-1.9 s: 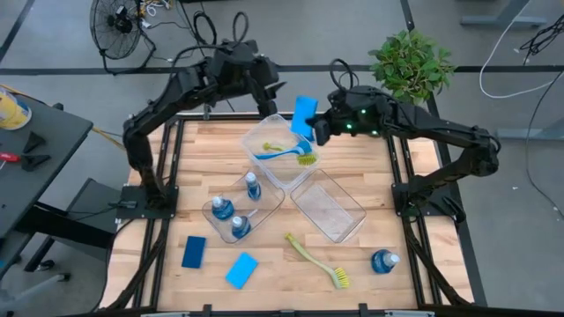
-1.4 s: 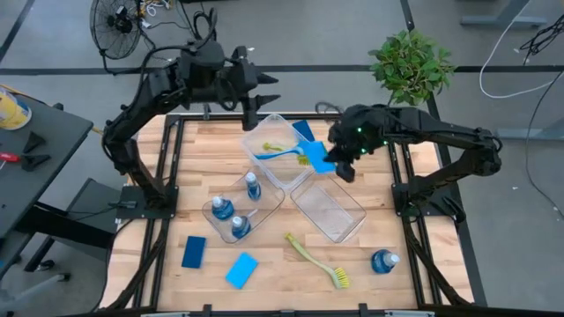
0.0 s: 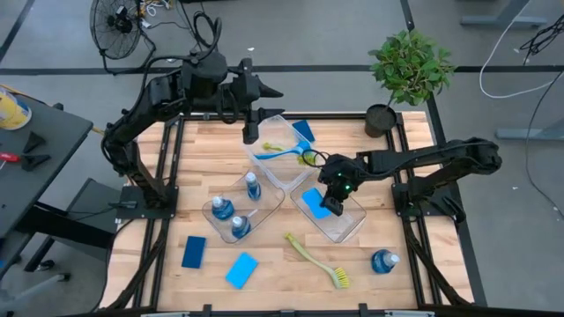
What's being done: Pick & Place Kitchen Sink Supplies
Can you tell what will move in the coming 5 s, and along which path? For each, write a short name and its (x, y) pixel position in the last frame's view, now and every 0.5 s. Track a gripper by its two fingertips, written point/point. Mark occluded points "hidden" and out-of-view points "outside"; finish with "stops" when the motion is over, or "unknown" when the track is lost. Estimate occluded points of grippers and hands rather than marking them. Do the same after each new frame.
robot's left gripper: (283, 96)/(284, 110) (275, 96)/(277, 110) (265, 94)/(267, 107) (253, 92)/(256, 102) (241, 82)/(245, 91) (239, 80)/(244, 88) stops
robot's right gripper: (320, 206)/(321, 204) (318, 205)/(320, 196) (319, 191)/(323, 182) (322, 160)/(329, 155) (318, 127)/(325, 125) (313, 120)/(320, 119) (305, 121)/(312, 121) (306, 123)/(314, 122) (305, 123)/(312, 121) (306, 122)/(313, 118) (309, 118)/(316, 115)

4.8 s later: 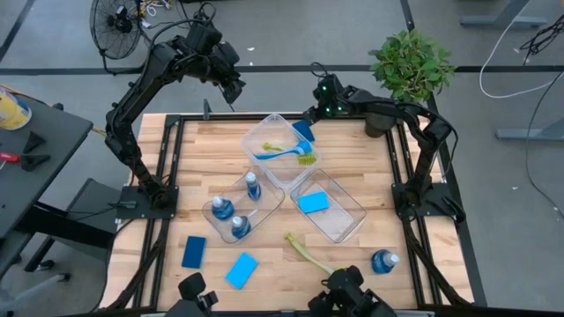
robot's right gripper: (307, 115)/(314, 112) (307, 127)/(316, 124) (304, 131)/(312, 127) (307, 133)/(313, 130) (308, 134)/(313, 131) (311, 134)/(312, 134) (314, 133)/(314, 133) (312, 130)/(312, 130) (306, 134)/(314, 131) (306, 136)/(313, 134) (309, 136)/(313, 135)

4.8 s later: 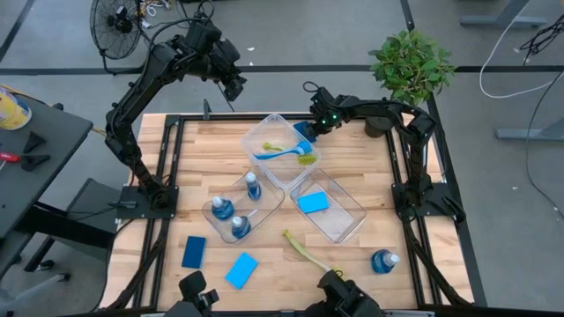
dark blue sponge: (304, 133) (304, 133) (305, 130) (307, 123) (313, 112) (319, 119) (324, 147) (329, 181) (326, 204) (328, 213) (334, 216)
robot's left gripper: (241, 72)/(246, 81) (241, 72)/(246, 81) (241, 72)/(246, 81) (241, 72)/(246, 81) (241, 72)/(246, 81) (243, 74)/(248, 83) (248, 79)/(252, 88) (252, 84)/(256, 94) (255, 87)/(258, 97) (255, 87)/(258, 97) (255, 91)/(258, 102)
robot's right gripper: (308, 136)/(313, 134) (311, 136)/(311, 136) (312, 132)/(312, 132) (314, 125)/(314, 125) (320, 112)/(320, 112) (330, 120)/(330, 120) (332, 146)/(332, 146) (339, 178)/(339, 178) (336, 202)/(336, 202) (337, 211)/(337, 211) (329, 214)/(335, 208)

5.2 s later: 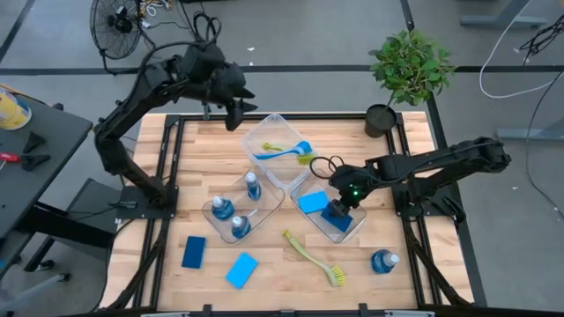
robot's left gripper: (255, 97)/(257, 108) (257, 122)/(257, 135) stops
robot's right gripper: (329, 217)/(335, 210) (324, 221)/(328, 214) (338, 234)/(337, 224) (377, 255)/(375, 243) (393, 258)/(392, 245) (394, 262)/(392, 248) (393, 268)/(392, 254) (393, 268)/(393, 254) (391, 269)/(392, 255) (390, 269)/(391, 256) (391, 263)/(392, 255)

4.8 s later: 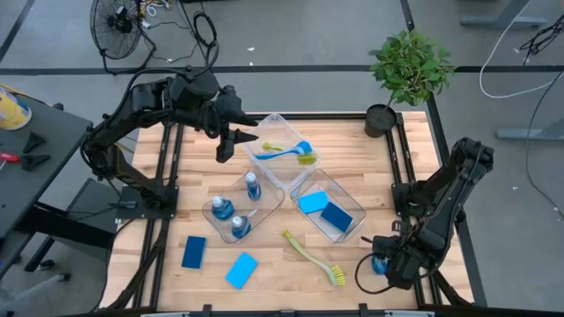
blue dish soap bottle: (385, 262) (386, 256) (384, 242) (367, 218) (332, 203) (301, 194) (283, 191) (271, 193) (268, 197) stops
robot's left gripper: (258, 126)/(258, 138) (262, 120)/(263, 133) (261, 117)/(262, 130) (261, 116)/(262, 129) (255, 109)/(257, 123) (247, 100)/(250, 113) stops
robot's right gripper: (391, 266)/(392, 257) (385, 256)/(386, 248) (398, 243)/(398, 235) (380, 216)/(379, 208) (342, 200)/(340, 192) (317, 190)/(314, 182) (290, 188)/(291, 181) (278, 189)/(280, 183) (275, 191)/(279, 185) stops

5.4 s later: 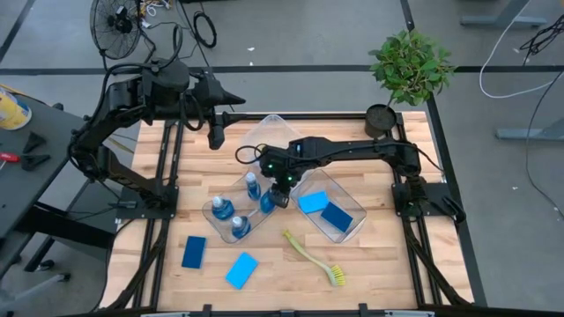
robot's left gripper: (246, 102)/(249, 115) (246, 102)/(249, 115) (246, 102)/(249, 115) (244, 103)/(246, 116) (227, 123)/(228, 136) (225, 151)/(225, 164) (207, 173)/(207, 186) (217, 185)/(216, 198) (199, 223)/(197, 232) (187, 239)/(184, 247) (186, 240)/(184, 253)
robot's right gripper: (275, 194)/(277, 188) (275, 194)/(278, 186) (273, 197)/(275, 188) (269, 198)/(271, 189) (284, 178)/(285, 166) (293, 183)/(294, 171) (312, 183)/(313, 171) (326, 177)/(328, 167) stops

